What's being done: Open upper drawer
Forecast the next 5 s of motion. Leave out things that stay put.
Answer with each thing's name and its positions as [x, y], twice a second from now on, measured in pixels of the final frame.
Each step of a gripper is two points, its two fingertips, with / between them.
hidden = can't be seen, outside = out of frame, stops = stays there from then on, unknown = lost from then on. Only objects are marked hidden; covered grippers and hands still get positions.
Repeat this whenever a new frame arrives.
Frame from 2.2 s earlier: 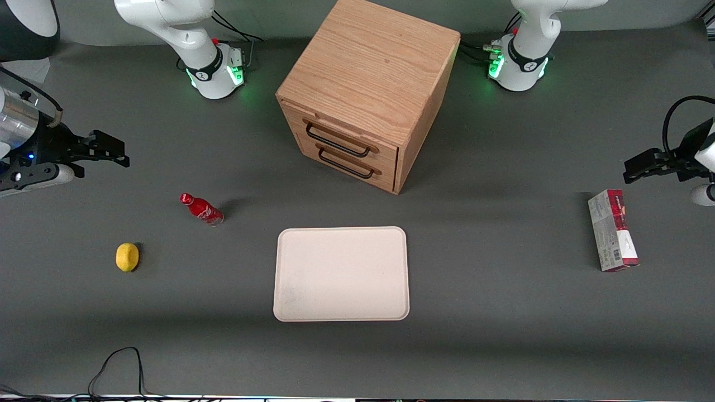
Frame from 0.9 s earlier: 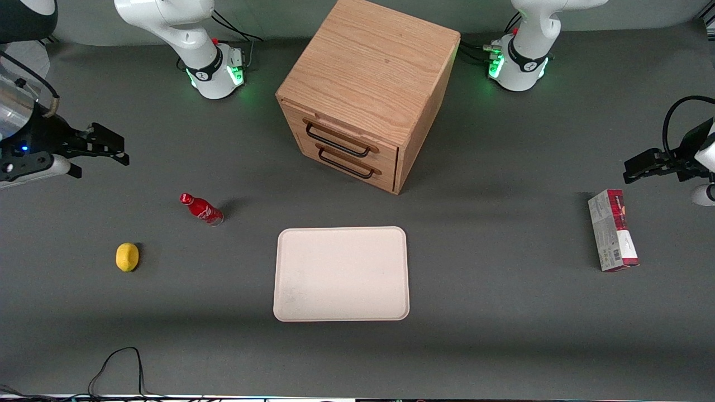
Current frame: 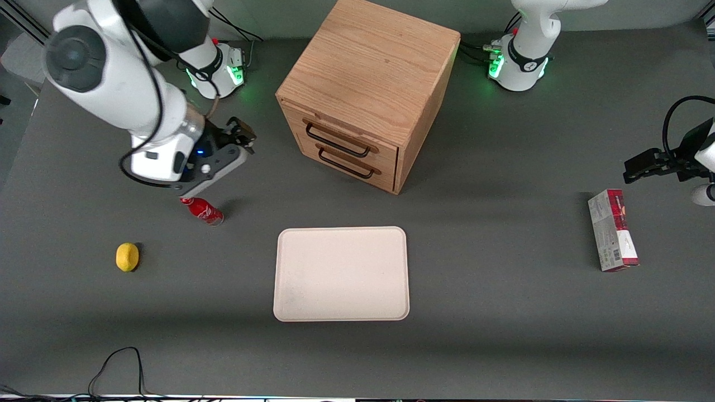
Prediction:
wooden upper drawer with black handle: [357, 105] [355, 109] [354, 111] [354, 111] [354, 111] [354, 111] [354, 111] [354, 111] [354, 111] [350, 119] [345, 127]
gripper: [214, 175]/[250, 151] [268, 173]/[297, 147] [285, 177]/[312, 149] [303, 183]/[327, 156] [307, 182]/[331, 156] [309, 180]/[332, 153] [304, 177]/[327, 149] [307, 174]/[329, 147] [311, 179]/[332, 152] [305, 187]/[328, 161] [298, 195]/[322, 169]

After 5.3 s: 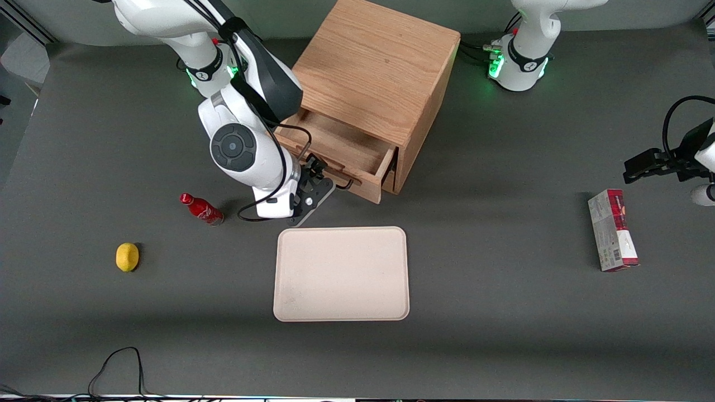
wooden upper drawer with black handle: [342, 133] [337, 142] [333, 151] [326, 162] [320, 174] [317, 181] [316, 184] stops
gripper: [295, 202]/[320, 176] [290, 213]/[316, 188] [283, 222]/[309, 198] [270, 233]/[297, 210] [263, 244]/[291, 221] [258, 255]/[287, 233] [259, 259]/[287, 237] [258, 260]/[286, 236] [252, 261]/[281, 238] [249, 250]/[277, 226] [198, 226]/[229, 202]

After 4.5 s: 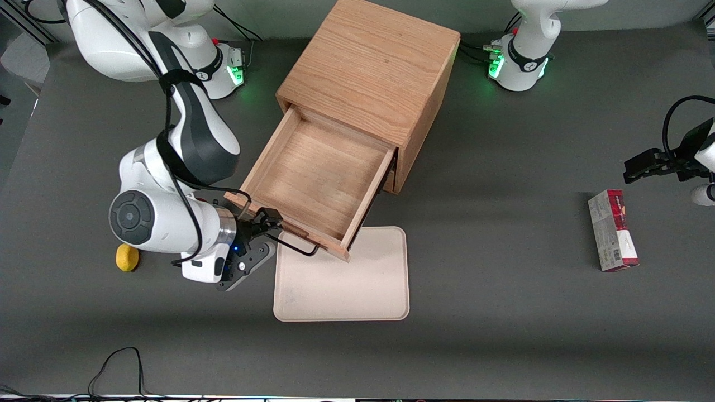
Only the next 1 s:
gripper: [251, 251]/[279, 227] [204, 228]/[235, 205] [149, 194]/[186, 179]

